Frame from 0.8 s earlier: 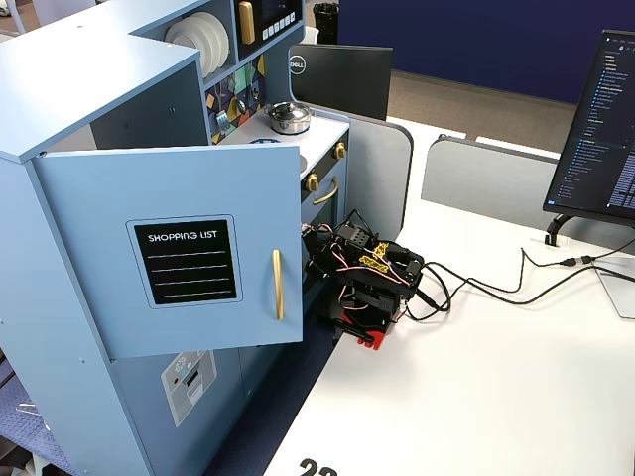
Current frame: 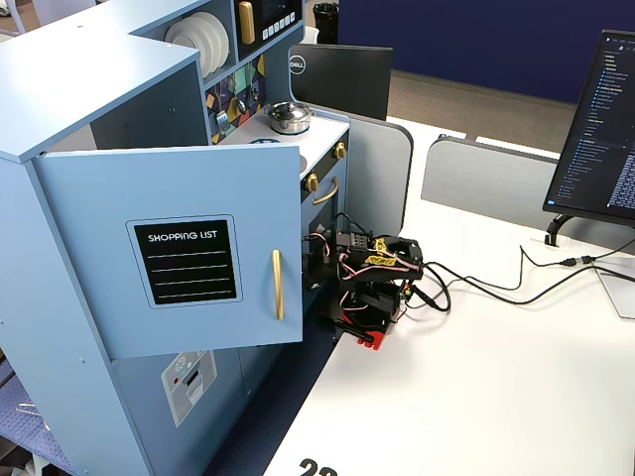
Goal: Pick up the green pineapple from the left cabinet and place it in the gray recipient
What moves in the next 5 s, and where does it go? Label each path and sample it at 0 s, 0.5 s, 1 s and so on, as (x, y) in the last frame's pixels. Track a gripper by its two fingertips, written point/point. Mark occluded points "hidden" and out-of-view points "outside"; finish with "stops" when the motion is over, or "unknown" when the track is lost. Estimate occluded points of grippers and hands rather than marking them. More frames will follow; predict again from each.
black robot gripper: (274, 295)/(276, 289) (250, 285)/(253, 273) (226, 276)/(231, 258) (204, 270)/(210, 250) (195, 266)/(200, 251) (213, 254)/(218, 241) (260, 212)/(265, 200) (253, 179)/(259, 168) (237, 172)/(247, 157) (240, 177)/(251, 159) (270, 216)/(277, 204)

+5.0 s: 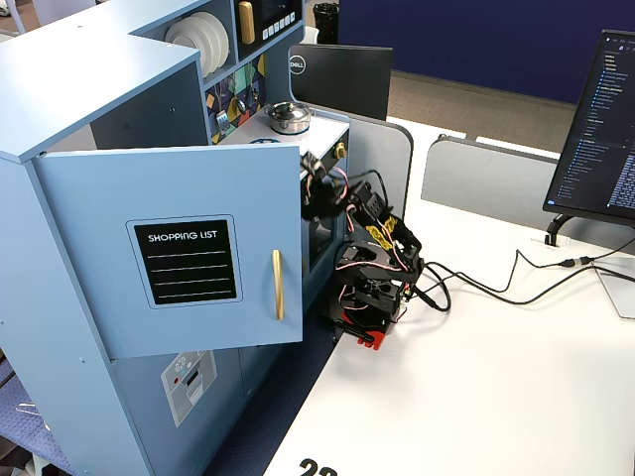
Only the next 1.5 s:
black robot gripper: (270, 216)/(277, 204) (288, 274)/(292, 269) (290, 282)/(294, 278) (293, 290)/(296, 287)

